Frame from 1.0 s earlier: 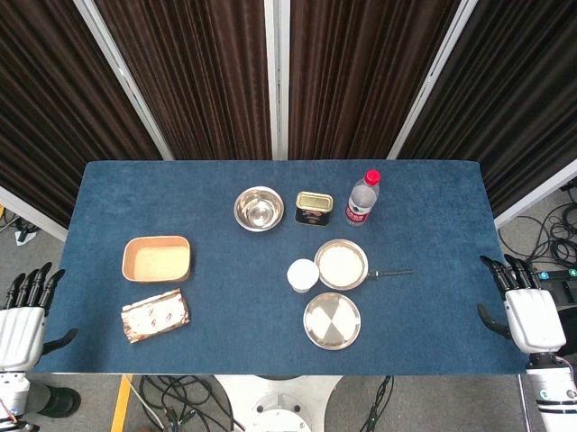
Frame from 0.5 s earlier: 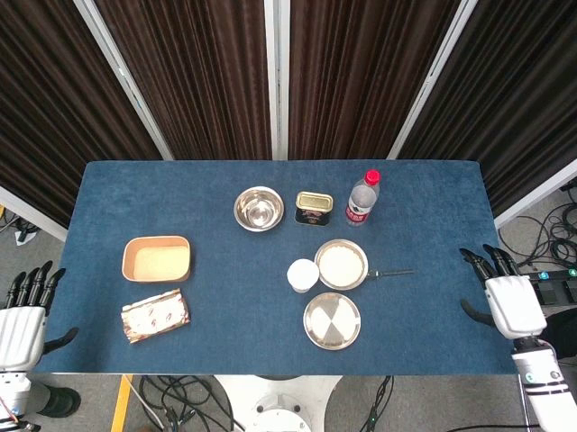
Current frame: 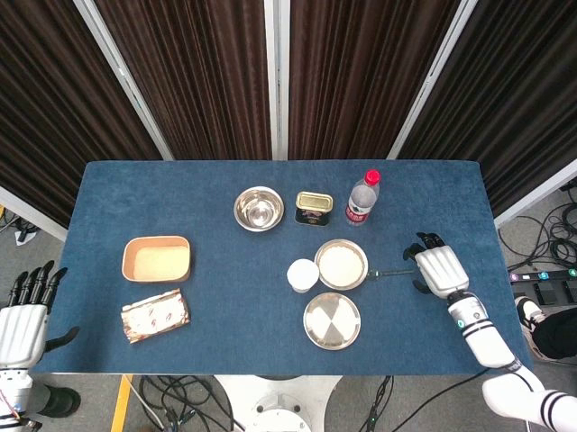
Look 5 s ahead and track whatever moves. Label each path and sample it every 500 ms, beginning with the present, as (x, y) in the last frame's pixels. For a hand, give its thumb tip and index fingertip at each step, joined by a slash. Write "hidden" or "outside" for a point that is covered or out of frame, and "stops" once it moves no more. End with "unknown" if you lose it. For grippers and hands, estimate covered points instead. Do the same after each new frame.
clear plastic spoon: (389, 273) (389, 273) (389, 273) (389, 273) (389, 273) (391, 269) (377, 261) (356, 263) (344, 262) (350, 259) (358, 259)
right hand: (414, 282)/(404, 258) (399, 279)/(391, 264) (395, 277)/(390, 267) (394, 276)/(390, 270) (393, 276)/(390, 271) (399, 272)/(396, 266) (389, 261)/(380, 252) (362, 260)/(353, 248) (349, 259)/(341, 248) (359, 257)/(352, 247) (369, 259)/(361, 250)

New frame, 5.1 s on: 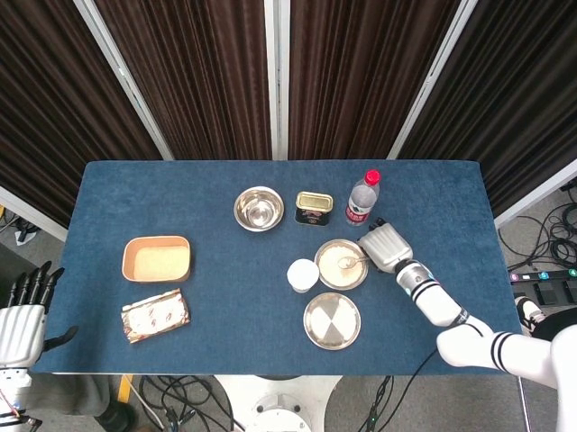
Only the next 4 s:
clear plastic spoon: (360, 259) (337, 257) (318, 260) (312, 260) (311, 257) (316, 262) (330, 285) (338, 310) (334, 314)
right hand: (371, 259)/(363, 251) (347, 259)/(340, 251) (324, 258)/(316, 250) (320, 252)/(315, 244) (319, 250)/(316, 243) (321, 257)/(316, 248) (335, 283)/(324, 270) (346, 310)/(337, 297) (341, 314)/(332, 303)

